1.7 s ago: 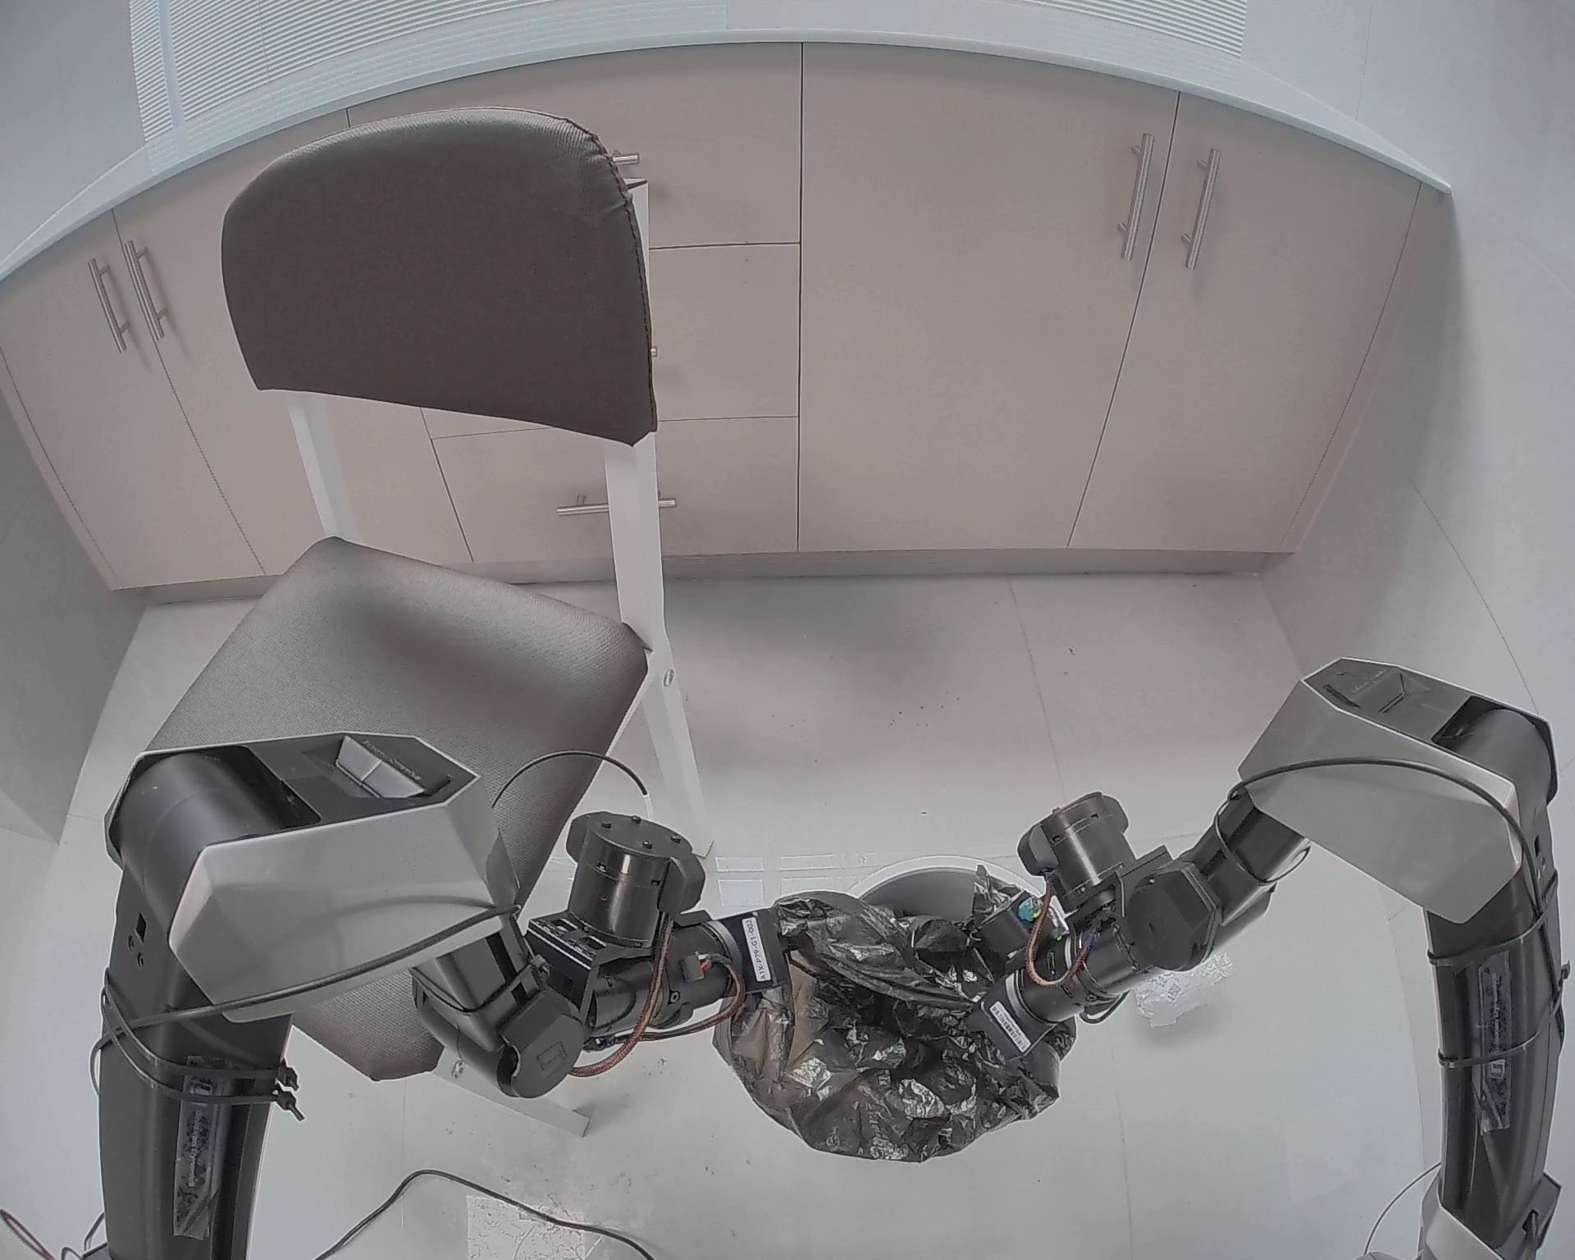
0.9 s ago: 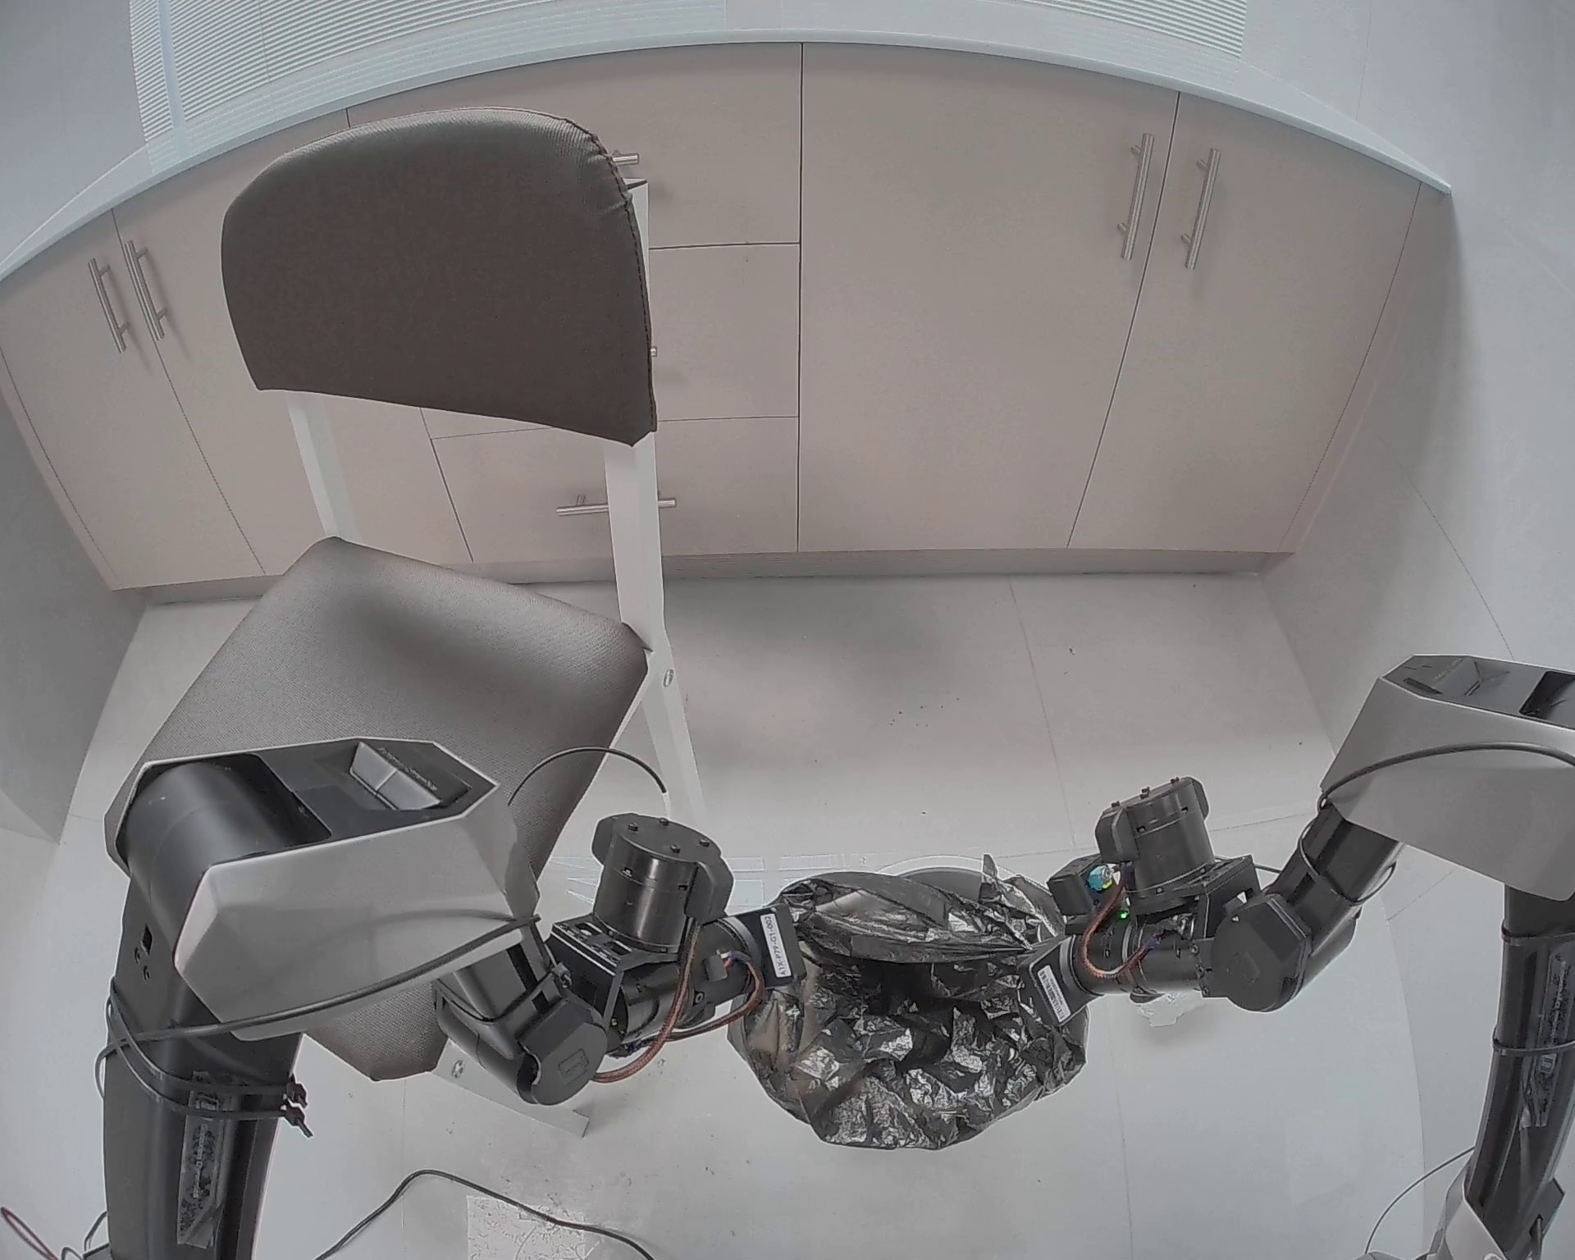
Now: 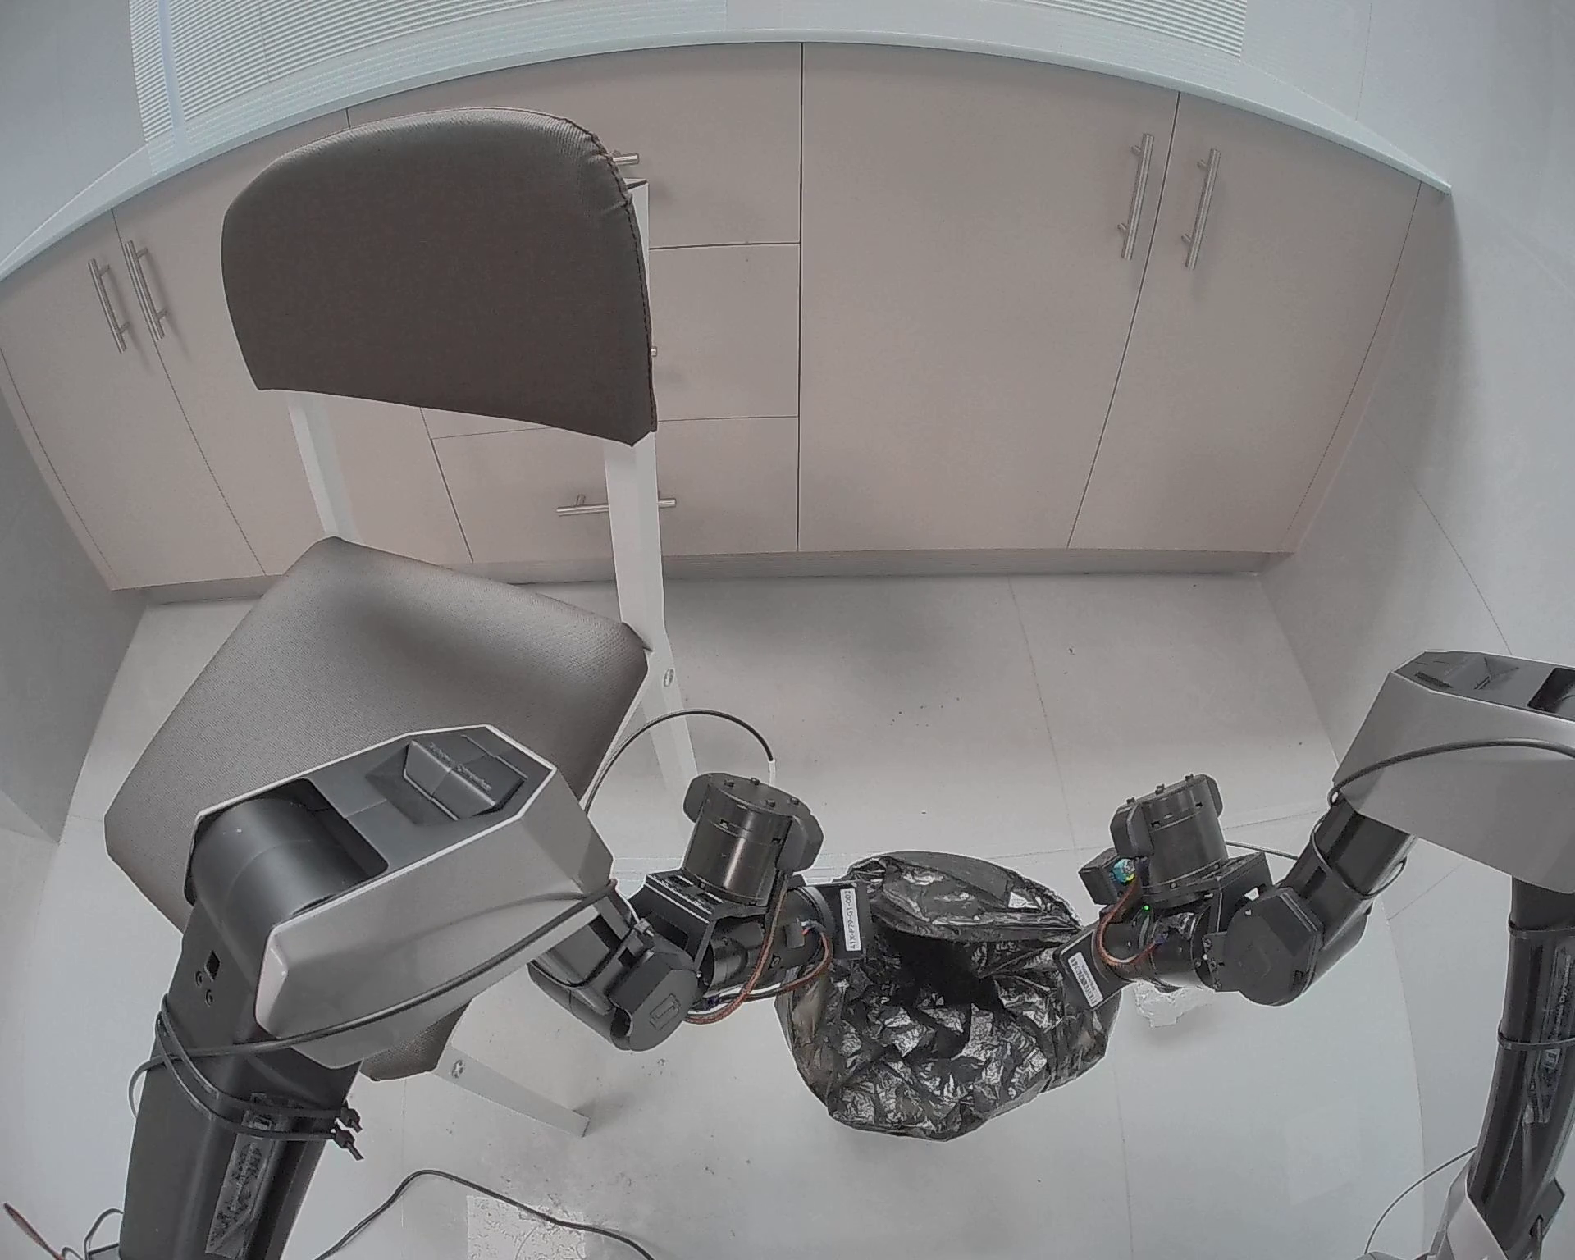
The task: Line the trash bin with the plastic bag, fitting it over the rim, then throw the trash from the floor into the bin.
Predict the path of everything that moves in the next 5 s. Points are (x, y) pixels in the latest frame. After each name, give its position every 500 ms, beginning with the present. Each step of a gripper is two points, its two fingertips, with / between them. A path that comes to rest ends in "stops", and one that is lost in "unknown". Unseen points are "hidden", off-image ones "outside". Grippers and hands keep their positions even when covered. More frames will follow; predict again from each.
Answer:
robot's left gripper: (851, 904)/(857, 904) (843, 907)/(848, 907) (843, 908)/(849, 908) (818, 910)/(866, 908) (749, 888)/(860, 885) (734, 893)/(843, 887) (723, 885)/(830, 859) stops
robot's right gripper: (1078, 933)/(1082, 930) (1081, 904)/(1086, 901) (1063, 884)/(1067, 882) (1007, 887)/(1094, 851) (997, 880)/(1092, 843) (990, 875)/(1086, 841) (983, 863)/(1080, 830) (971, 879)/(1069, 843) (964, 893)/(1059, 856) (989, 854)/(1088, 826) (1002, 830)/(1101, 808)

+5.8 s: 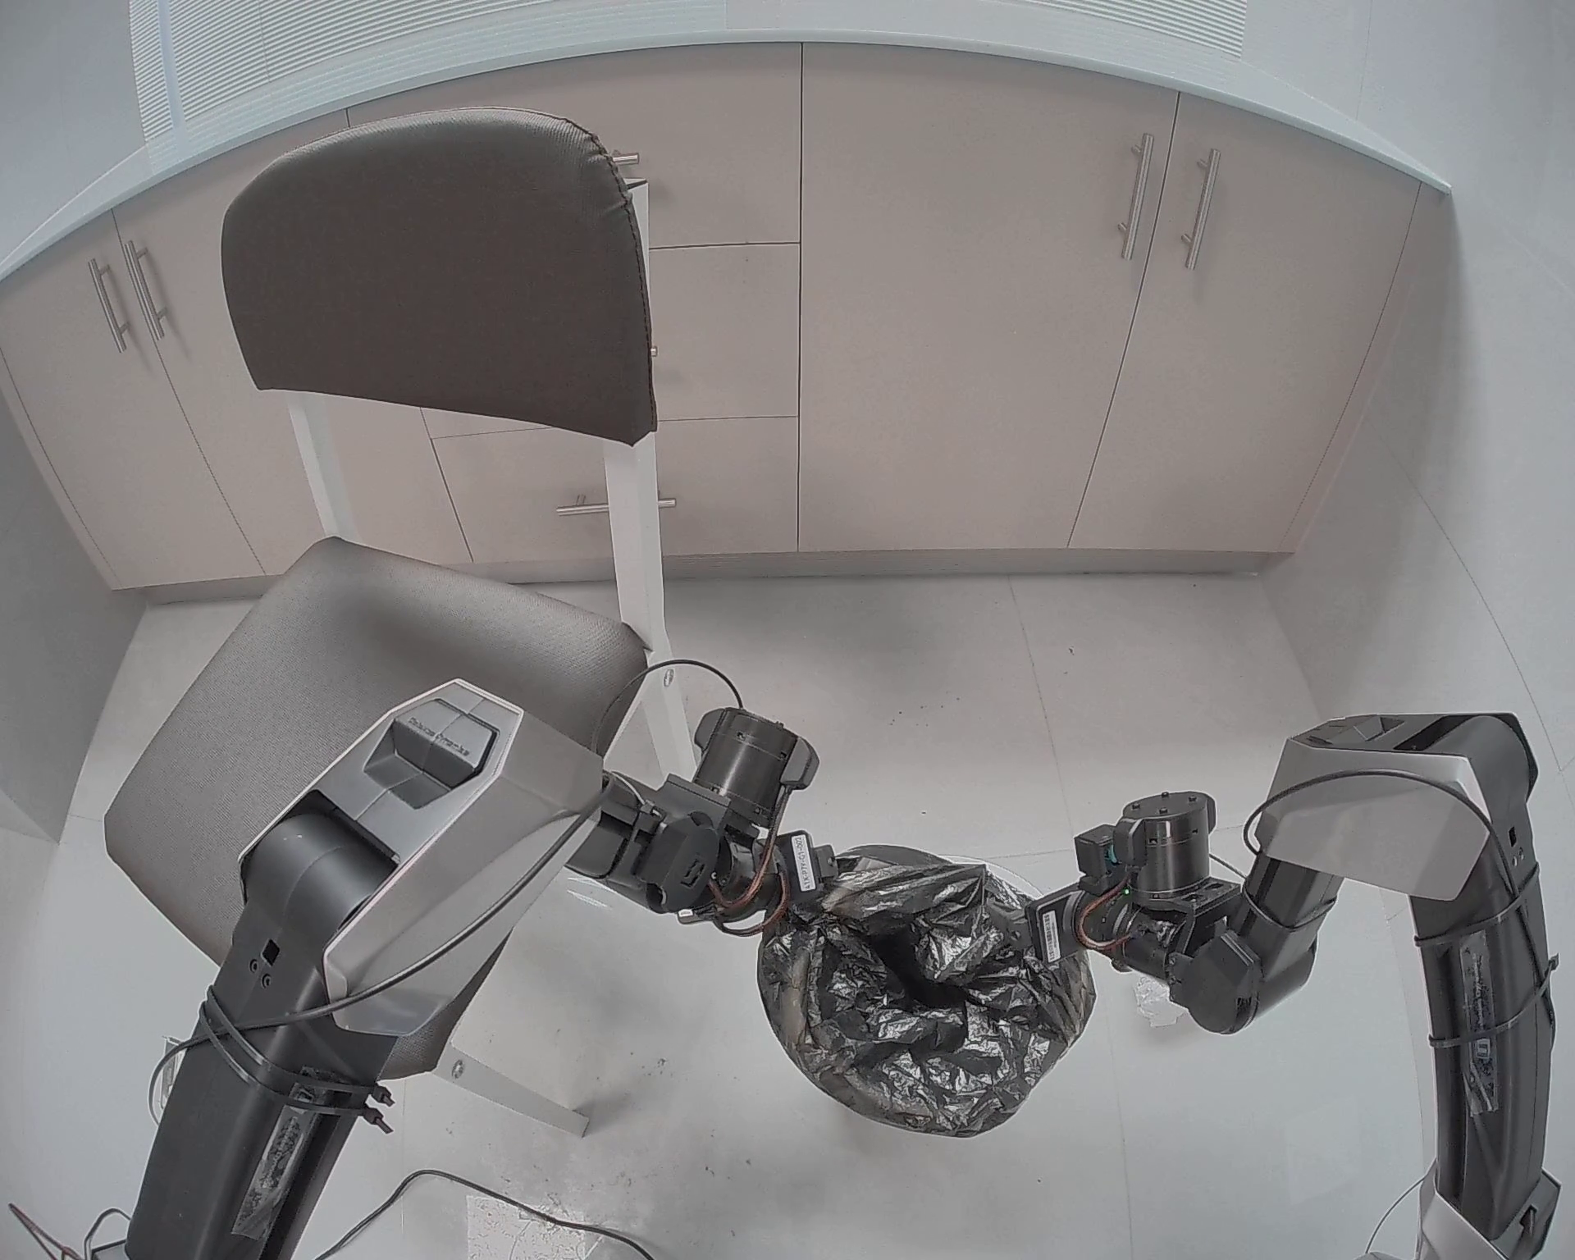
black plastic bag: (923, 992) (923, 992) (901, 975) stops
round white trash bin: (930, 989) (930, 989) (913, 976) (904, 970) (906, 972) stops
robot's right gripper: (996, 900)/(1089, 861) (970, 926)/(1062, 883) (995, 918)/(1032, 901) (1012, 906)/(1023, 902) (1012, 903)/(1023, 898) (973, 924)/(1064, 881) (1006, 895)/(1101, 851) (1029, 857)/(1127, 814) (1029, 860)/(1126, 816) (1038, 836)/(1134, 800) (988, 873)/(1084, 830)

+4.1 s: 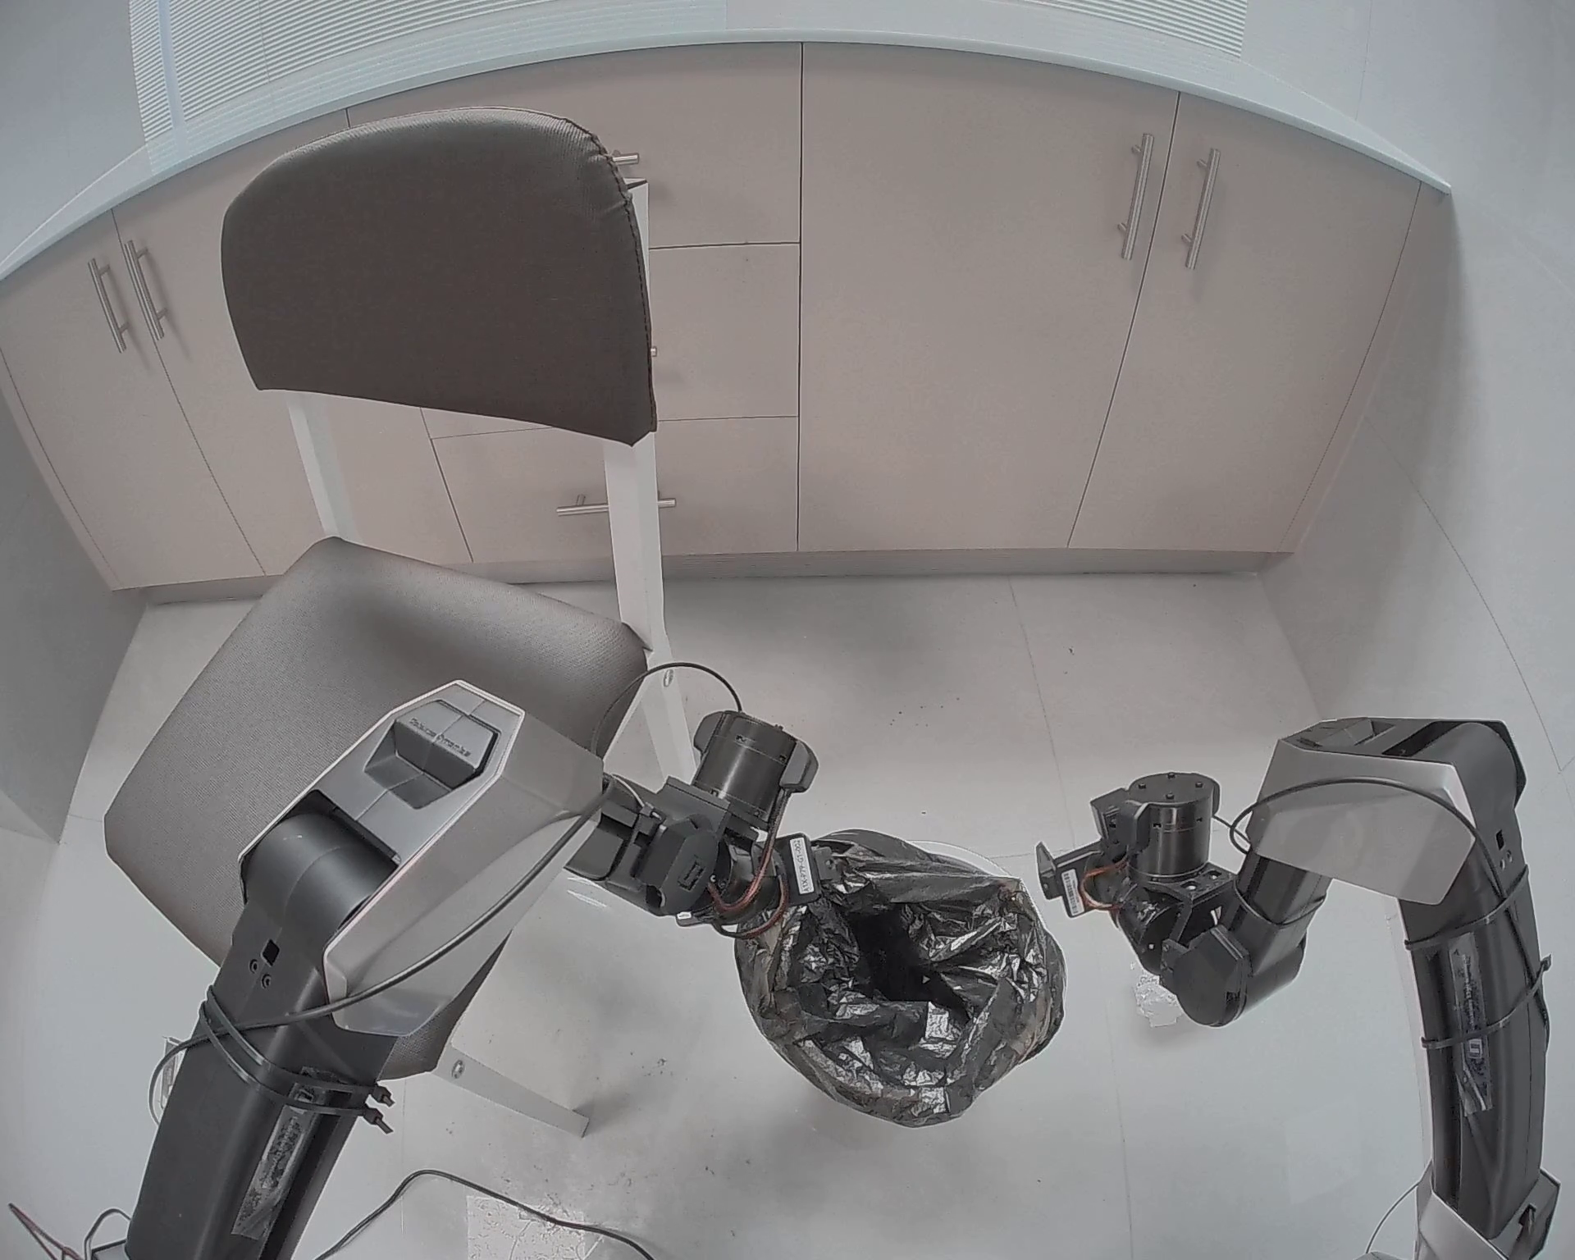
robot's left gripper: (719, 898)/(827, 874) (719, 898)/(827, 874) (719, 898)/(827, 874) (719, 897)/(827, 871) (724, 823)/(839, 847) (742, 706)/(829, 790) (772, 699)/(838, 801) (806, 719)/(856, 823) (842, 753)/(886, 860) (838, 773)/(880, 880) (844, 778)/(884, 882)
robot's right gripper: (1043, 843)/(1141, 803) (1030, 841)/(1126, 804) (980, 885)/(1075, 839) (947, 906)/(1046, 861) (1005, 917)/(1109, 878) (1035, 909)/(1137, 882) (1046, 908)/(1148, 883) (1052, 915)/(1153, 895) (1064, 910)/(1165, 891) stops

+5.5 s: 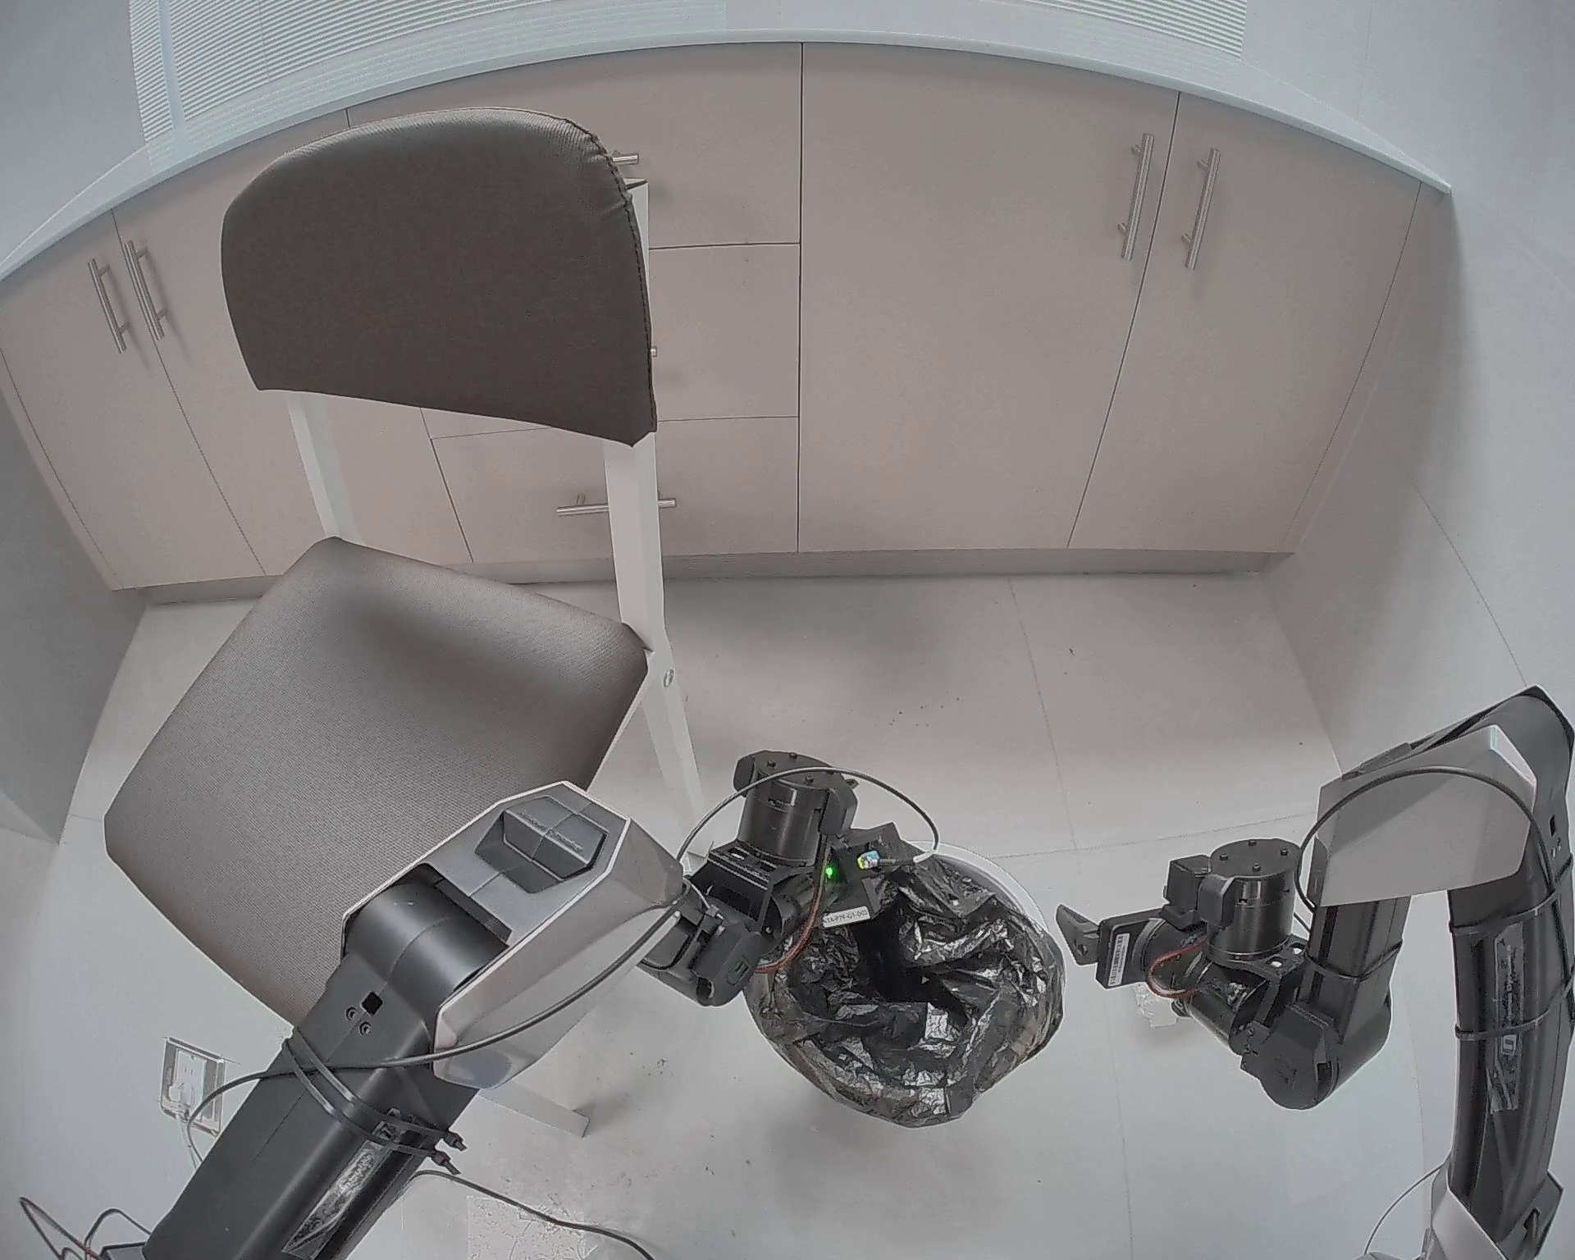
black plastic bag: (901, 979) (903, 979) (911, 960) stops
robot's left gripper: (854, 785)/(884, 867) (873, 826)/(875, 830) (905, 787)/(909, 791) (911, 752)/(916, 754) (903, 760)/(907, 762) (890, 780)/(895, 783) (825, 749)/(920, 798) (806, 772)/(899, 819) (806, 770)/(899, 816) (802, 769)/(896, 815) (792, 779)/(885, 824)
robot's right gripper: (1066, 905)/(1166, 887) (1065, 906)/(1165, 888) (1063, 911)/(1163, 892) (1039, 924)/(1137, 897) (1009, 890)/(1107, 860) (1011, 872)/(1109, 844) (1020, 870)/(1118, 843) (997, 897)/(1094, 865) (981, 878)/(1077, 846) (1014, 846)/(1110, 817) (1023, 822)/(1118, 796)

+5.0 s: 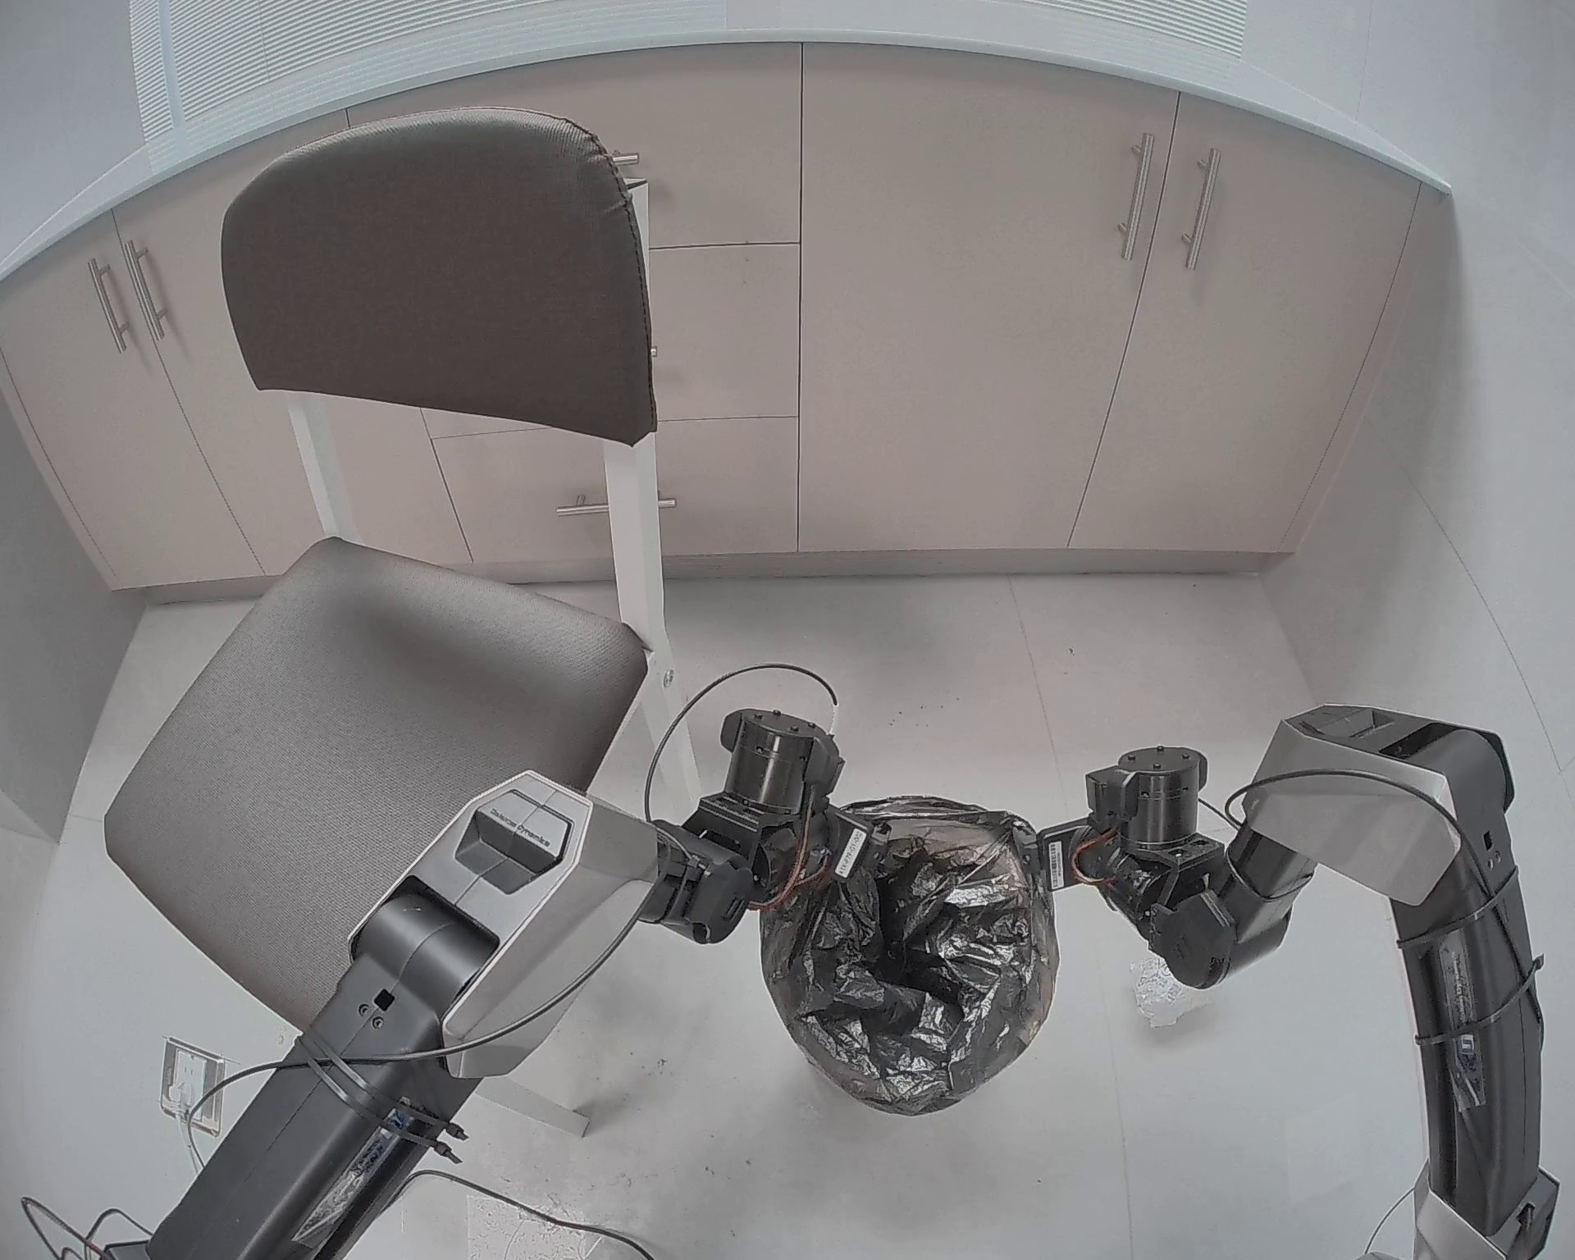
black plastic bag: (908, 950) (925, 1026) (928, 1041) stops
round white trash bin: (913, 960) (940, 1013) stops
robot's left gripper: (792, 779)/(885, 824) (727, 930)/(810, 978) (665, 1035)/(754, 1071) (634, 1037)/(725, 1076) (661, 948)/(753, 1000) (699, 798)/(805, 872) (397, 717)/(547, 852) (90, 682)/(236, 729) (191, 837)/(341, 862) (265, 1045)/(393, 1064) (284, 1108)/(397, 1114)
robot's right gripper: (1023, 822)/(1118, 796) (1005, 834)/(1098, 804) (1002, 817)/(1096, 788) (1010, 781)/(1106, 754) (1023, 743)/(1121, 718) (1072, 679)/(1177, 655) (1145, 653)/(1252, 622) (1164, 632)/(1268, 619) (1145, 622)/(1240, 627) (1010, 744)/(1106, 744) (951, 785)/(1048, 782)

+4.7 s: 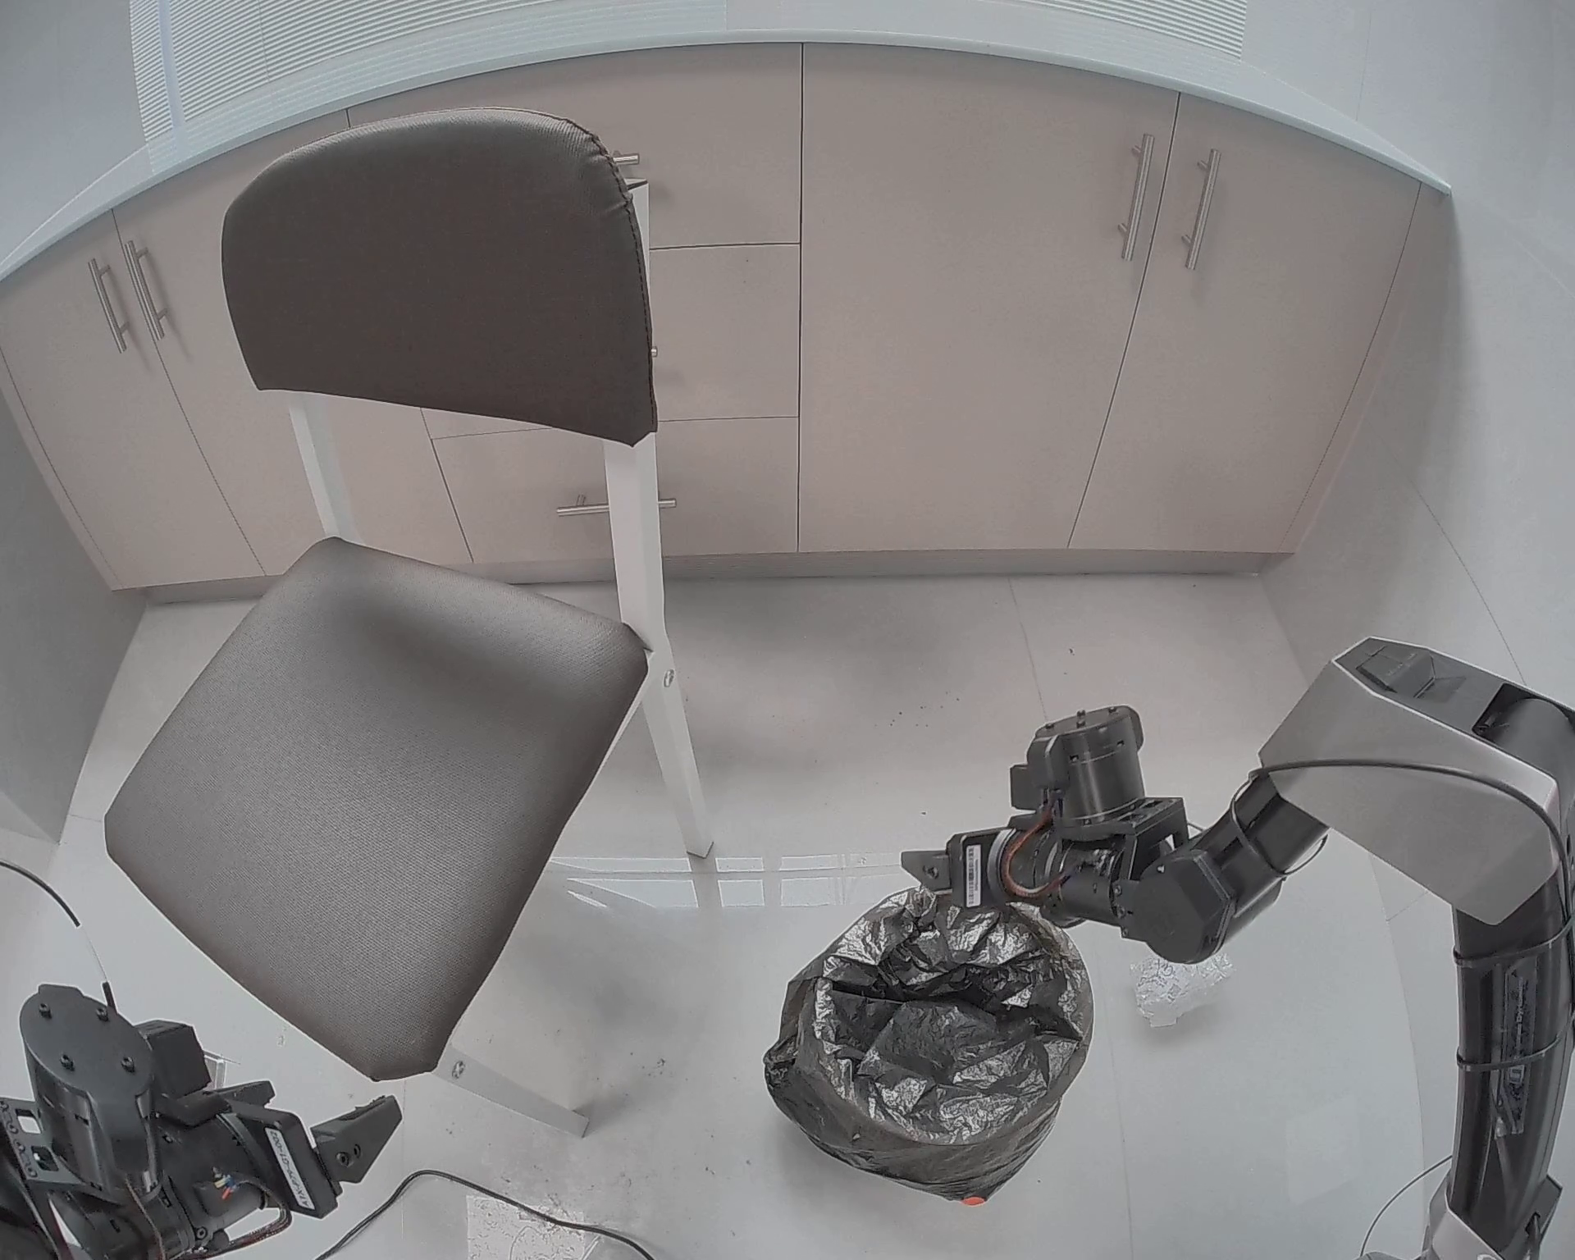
robot's left gripper: (273, 1090)/(393, 1105) (289, 1096)/(397, 1090) (284, 1092)/(390, 1077) (287, 1116)/(397, 1106) (279, 1124)/(388, 1119) (276, 1121)/(384, 1115) (274, 1123)/(383, 1118) (272, 1132)/(380, 1142) (269, 1132)/(374, 1148) (266, 1132)/(371, 1149) (258, 1129)/(361, 1152)
robot's right gripper: (915, 847)/(1018, 832) (1026, 699)/(1116, 710) (1090, 708)/(1167, 725) (1111, 922)/(1187, 933) (1114, 938)/(1189, 949) (1125, 1011)/(1200, 1031) (1147, 1003)/(1219, 1026) (1149, 944)/(1219, 970) (1162, 941)/(1232, 964) (1156, 967)/(1231, 979) (1157, 974)/(1234, 976)

